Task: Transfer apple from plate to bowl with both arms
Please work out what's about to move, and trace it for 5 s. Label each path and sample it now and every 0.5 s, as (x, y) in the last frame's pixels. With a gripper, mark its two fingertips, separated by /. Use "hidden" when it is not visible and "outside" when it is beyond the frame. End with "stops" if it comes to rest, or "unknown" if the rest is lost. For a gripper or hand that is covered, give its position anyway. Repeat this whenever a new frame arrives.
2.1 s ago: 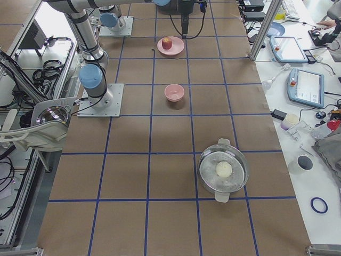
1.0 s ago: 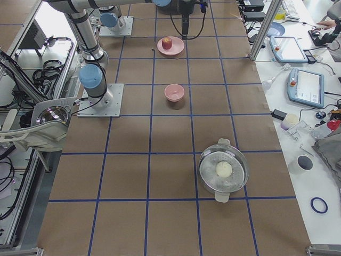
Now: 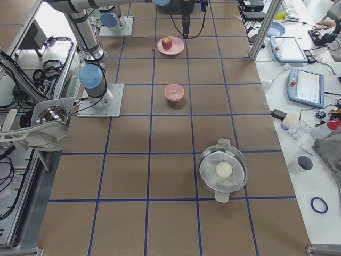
robot's left gripper: outside outside outside outside outside outside outside/(182, 1) (178, 17)/(180, 24) (172, 31)/(175, 38) (170, 37)/(172, 44) (169, 39)/(171, 47)
robot's right gripper: (185, 28)/(185, 39) (186, 30)/(186, 40) (185, 32)/(185, 42) (183, 39)/(184, 49) (182, 60)/(183, 72) (178, 76)/(179, 88) (177, 89)/(178, 101) (173, 94)/(174, 106) (171, 97)/(171, 106) (172, 101)/(172, 103) (175, 96)/(175, 97)

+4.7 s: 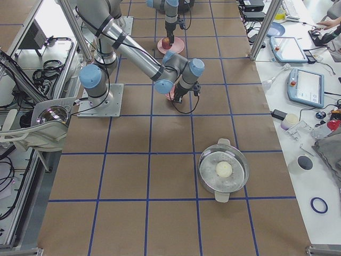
red apple: (167, 43) (167, 43) (170, 39) (174, 34) (176, 31) hidden hidden hidden hidden hidden (176, 66)
pink bowl: (174, 92) (175, 84) (175, 77) (175, 71) (175, 67) stops
robot's left gripper: (169, 38)/(172, 46) (169, 40)/(171, 48) (169, 41)/(170, 48) (174, 36)/(176, 42) (181, 25)/(184, 32) (180, 27)/(183, 34) (178, 40)/(182, 46) (177, 54)/(184, 59) (175, 59)/(181, 64) (174, 60)/(180, 65) (176, 55)/(182, 61)
robot's right gripper: (173, 101)/(173, 102) (175, 92)/(175, 93) (173, 77)/(173, 78) (172, 73)/(171, 74) (175, 72)/(174, 75) (181, 63)/(179, 74) (187, 61)/(184, 73) (191, 64)/(188, 77) (193, 66)/(190, 79) stops

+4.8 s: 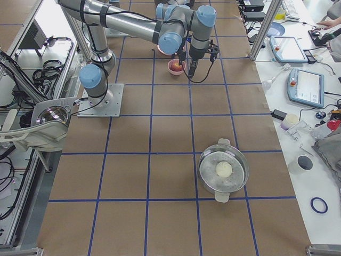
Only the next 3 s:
robot's left gripper: (174, 58)/(181, 65) (176, 43)/(182, 49) (169, 13)/(171, 20) outside outside stops
robot's right gripper: (194, 66)/(190, 77) (193, 64)/(190, 76) (188, 46)/(187, 57) (183, 36)/(183, 47) (181, 36)/(181, 47) (180, 37)/(179, 48) (178, 36)/(178, 47)

